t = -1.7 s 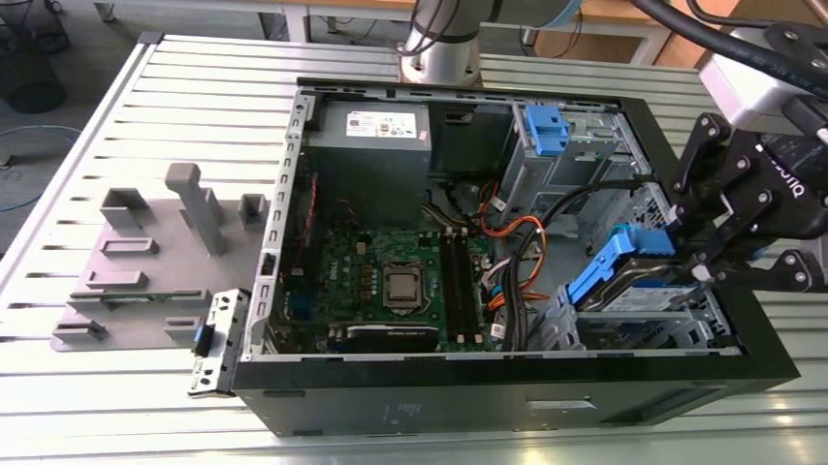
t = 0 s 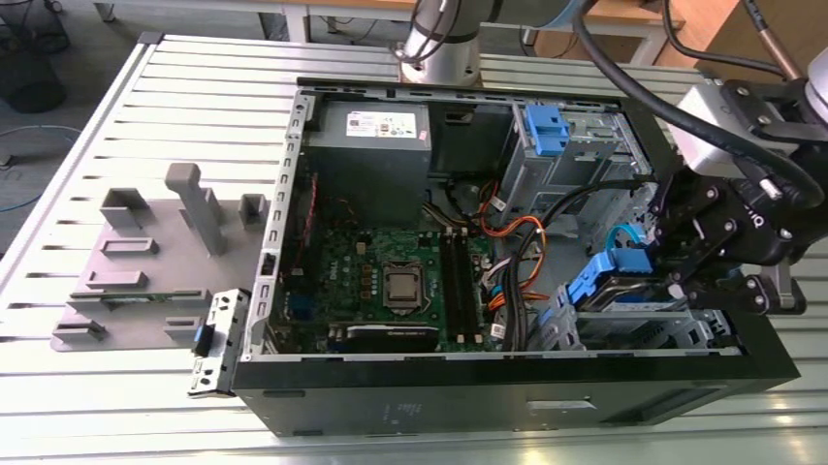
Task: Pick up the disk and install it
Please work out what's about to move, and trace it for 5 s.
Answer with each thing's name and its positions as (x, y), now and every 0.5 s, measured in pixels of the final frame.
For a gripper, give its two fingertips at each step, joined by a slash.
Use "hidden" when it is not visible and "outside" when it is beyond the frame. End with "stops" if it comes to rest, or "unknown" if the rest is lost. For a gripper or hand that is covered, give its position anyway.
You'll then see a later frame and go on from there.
hard disk in blue caddy: (615, 289) (616, 294) (617, 299) (618, 304) stops

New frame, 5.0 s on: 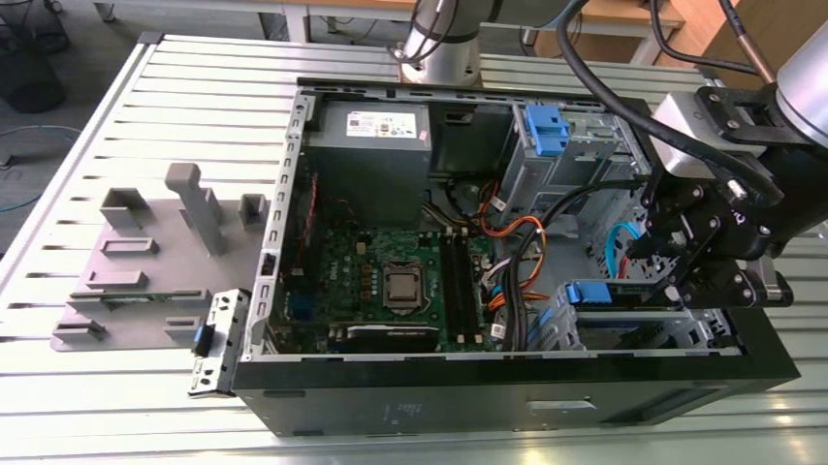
gripper: (640, 256)/(656, 296) (640, 256)/(656, 296) (640, 256)/(656, 296) (643, 252)/(659, 292) (651, 244)/(668, 285) (654, 240)/(671, 281) (650, 233)/(667, 273) stops

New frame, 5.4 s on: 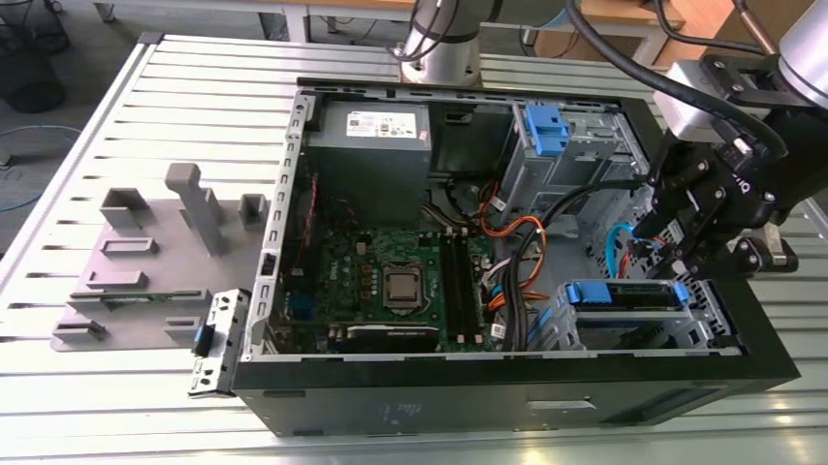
gripper: (646, 235)/(662, 273) (644, 237)/(660, 274) (644, 237)/(660, 274) (644, 238)/(660, 274) (647, 247)/(655, 266) (649, 253)/(652, 259) stops

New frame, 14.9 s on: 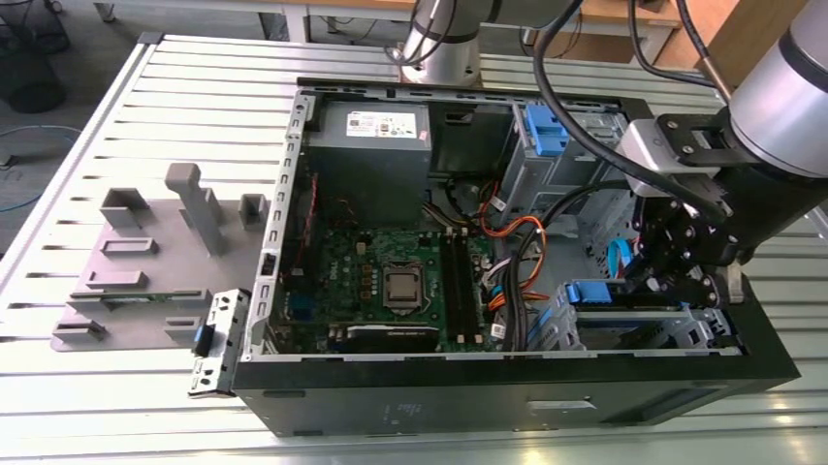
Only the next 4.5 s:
gripper: (636, 275)/(641, 288) (638, 273)/(644, 286) (646, 264)/(652, 278) (648, 263)/(654, 277) (657, 263)/(663, 277) stops

